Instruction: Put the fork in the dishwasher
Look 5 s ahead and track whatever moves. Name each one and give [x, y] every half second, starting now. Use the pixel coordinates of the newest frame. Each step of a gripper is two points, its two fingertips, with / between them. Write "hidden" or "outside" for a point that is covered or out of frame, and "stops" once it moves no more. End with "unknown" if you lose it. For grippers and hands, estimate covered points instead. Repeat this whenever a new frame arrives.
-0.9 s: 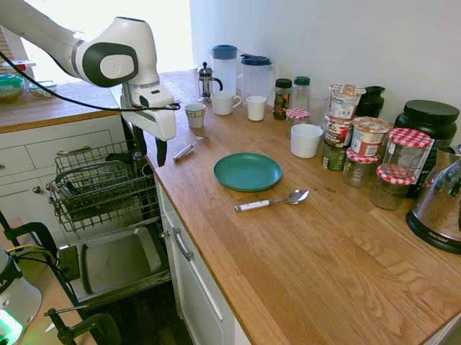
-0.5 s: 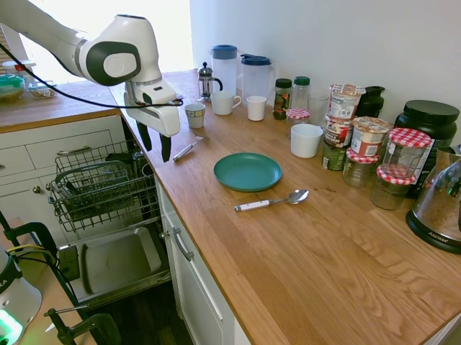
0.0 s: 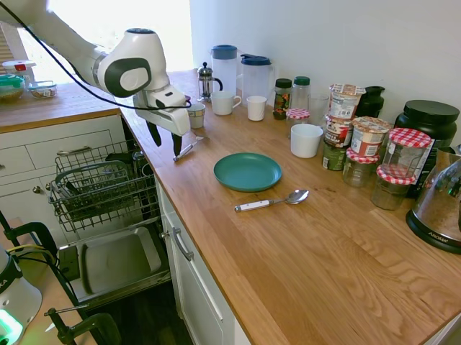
silver fork with white handle: [189, 147] [189, 147] [189, 147] [190, 148] [194, 148] [192, 145] [179, 128] [156, 118] [115, 112] [95, 129] [90, 148]
gripper: [177, 154]/[160, 145] [189, 156]/[172, 148] [192, 155]/[175, 147] [192, 155]/[181, 149] [190, 155]/[184, 152] [185, 152]/[184, 151] [173, 123]/[171, 122] [157, 104]/[155, 103] [114, 102]/[112, 101] [94, 119]/[91, 118] [88, 137]/[85, 136]

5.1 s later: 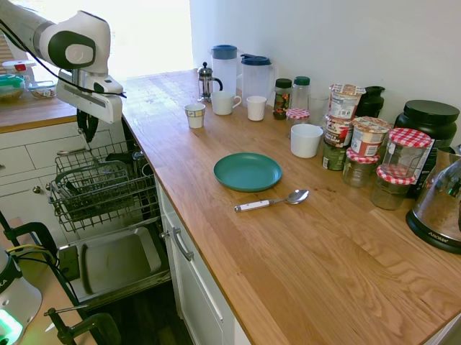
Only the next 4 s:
silver fork with white handle: [89, 151] [91, 163] [94, 171] [97, 178] [98, 181] [99, 185] [99, 187] stops
gripper: [89, 139]/[86, 138] [90, 150]/[88, 149] [93, 158]/[91, 157] [96, 164]/[94, 163] [97, 171]/[95, 170] [97, 176]/[95, 175] [98, 174]/[96, 173] [99, 172]/[95, 170] [103, 161]/[90, 155]

